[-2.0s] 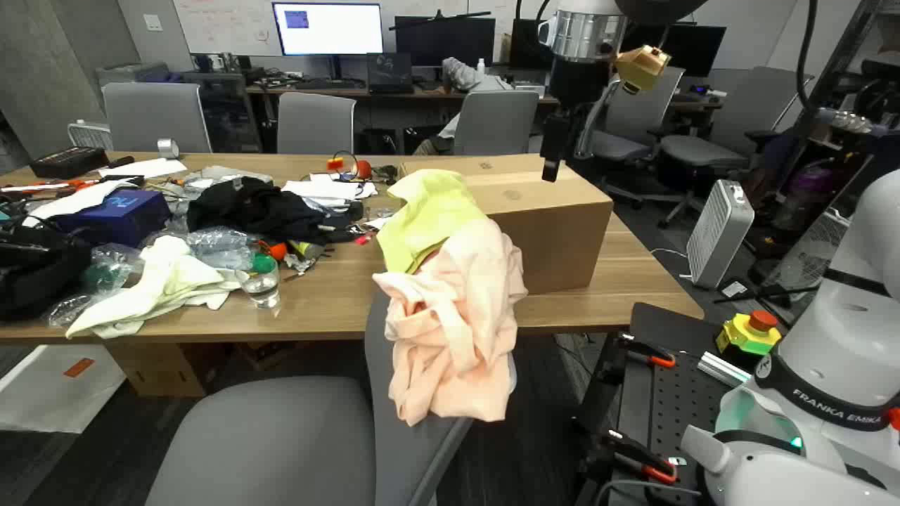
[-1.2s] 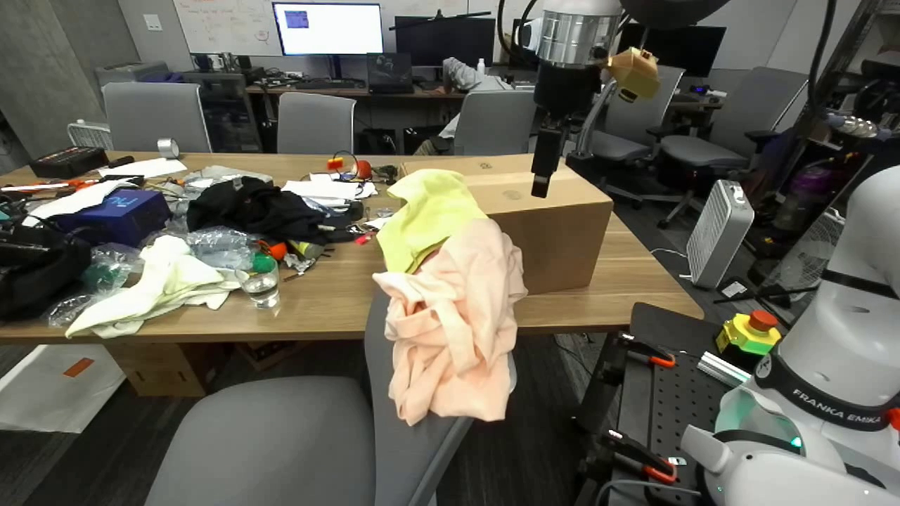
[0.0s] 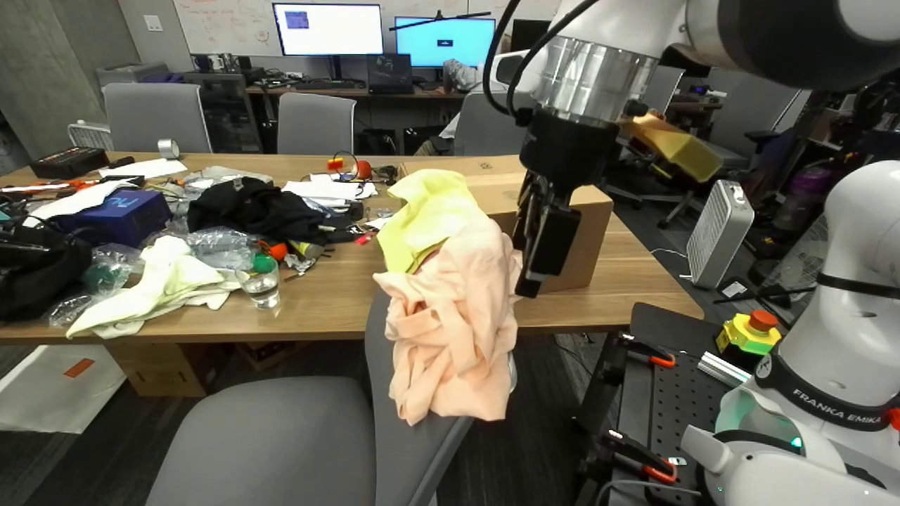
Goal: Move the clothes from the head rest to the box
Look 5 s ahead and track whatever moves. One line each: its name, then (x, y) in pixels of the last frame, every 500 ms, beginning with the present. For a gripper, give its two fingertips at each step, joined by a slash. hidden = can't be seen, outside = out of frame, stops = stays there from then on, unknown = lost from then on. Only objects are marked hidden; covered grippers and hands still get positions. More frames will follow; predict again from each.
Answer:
peach cloth: (451, 320) (441, 331) (439, 333) (440, 333) (439, 319) (440, 233) (441, 145) (419, 97) (453, 82) (488, 67) (517, 59)
gripper: (518, 248)/(525, 292) (493, 268)/(499, 321) (492, 280)/(494, 309) (492, 282)/(492, 283) (487, 263)/(486, 264) (465, 138)/(464, 138) (451, 35)/(450, 35) outside outside outside outside

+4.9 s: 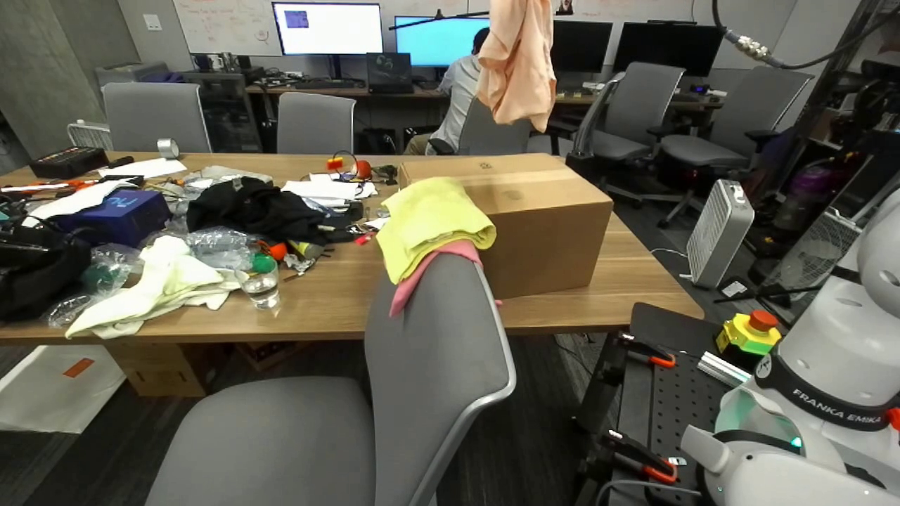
peach cloth: (517, 53) (512, 93) (507, 133) (503, 164) stops
gripper: outside outside outside (509, 47)/(470, 60) (492, 94)/(460, 115) (489, 125)/(472, 151) (488, 153)/(478, 181) (477, 176)/(467, 206) (470, 193)/(461, 225) (468, 201)/(459, 232) (468, 208)/(459, 240)

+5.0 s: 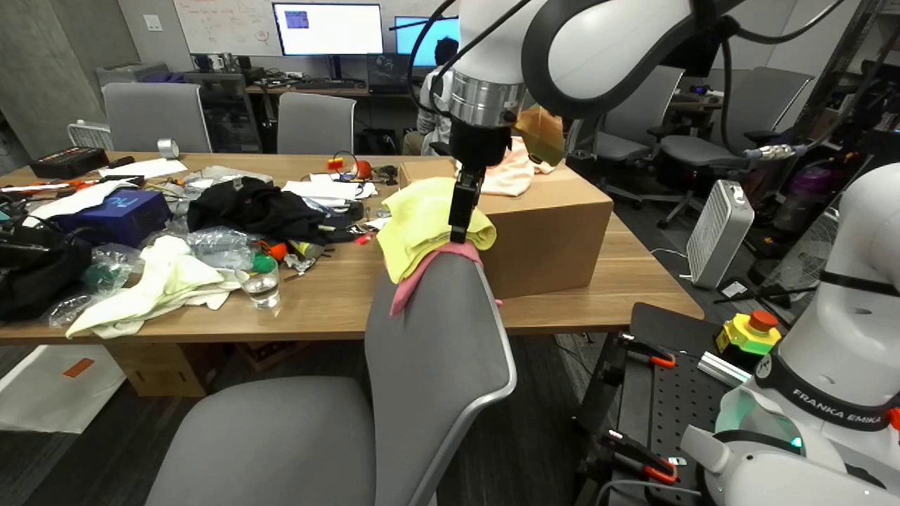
yellow cloth: (432, 224) (432, 224) (429, 221) (419, 200) (402, 157) (399, 101) (458, 31) (496, 30) (494, 49) (478, 106) (470, 162)
gripper: (468, 208)/(459, 240) (464, 218)/(457, 240) (459, 225)/(457, 229) (452, 200)/(451, 205) (432, 132)/(430, 136) (426, 83)/(423, 85) (487, 20)/(483, 22) (534, 6)/(529, 7) (500, 42)/(495, 44) (489, 53)/(481, 56) (493, 50)/(465, 64)

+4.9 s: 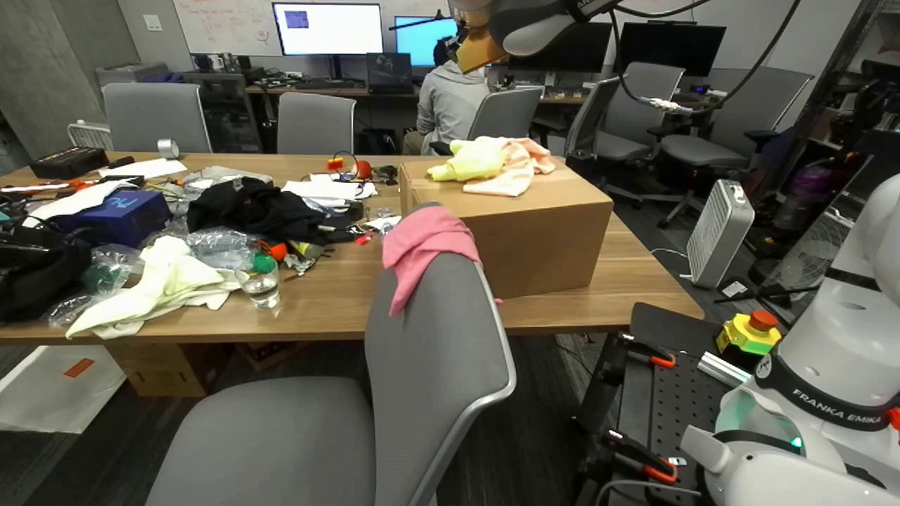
gripper: (492, 50)/(469, 61) (491, 72)/(456, 92) (484, 103)/(451, 125) (487, 132)/(462, 156) (484, 173)/(469, 203) (480, 201)/(469, 236) (464, 212)/(454, 248) (456, 224)/(445, 260) (452, 224)/(441, 260) stops

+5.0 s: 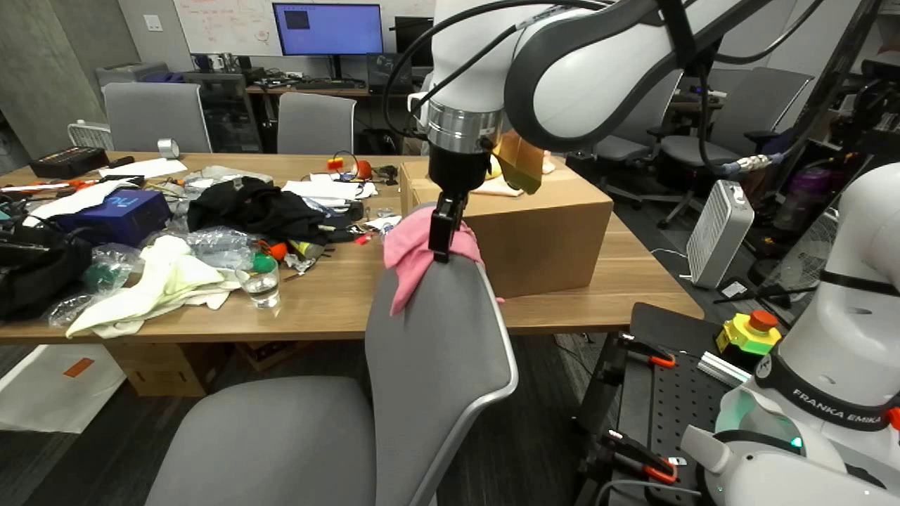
pink cloth: (432, 250) (436, 251) (437, 249) (443, 229) (438, 173) (425, 121) (422, 94) (446, 79) (482, 60) (496, 65) (498, 112)
gripper: (452, 230)/(442, 260) (446, 235)/(442, 245) (444, 233)/(442, 238) (432, 193)/(430, 198) (414, 112)/(411, 116) (411, 45)/(406, 49) (425, 34)/(421, 37) (450, 14)/(445, 16) outside outside outside

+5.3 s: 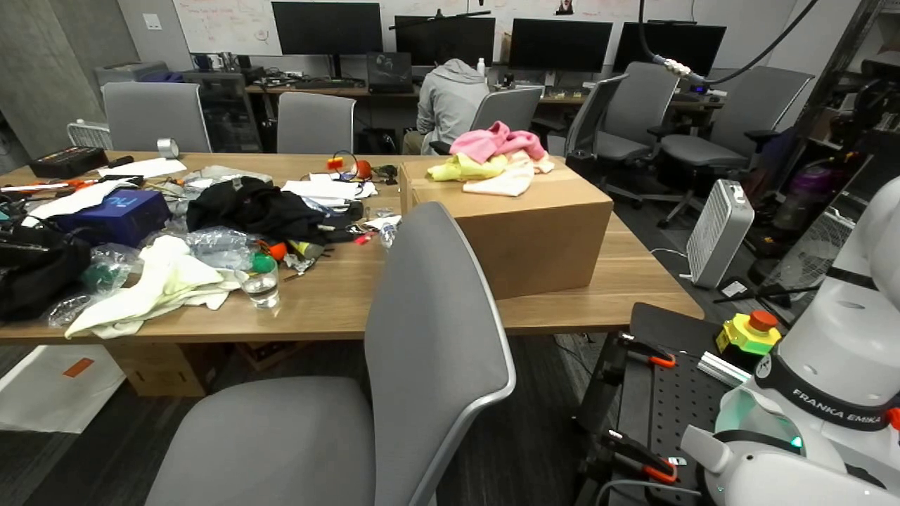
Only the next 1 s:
gripper: outside/(482, 0) (519, 20)/(481, 31) (555, 24)/(528, 31)

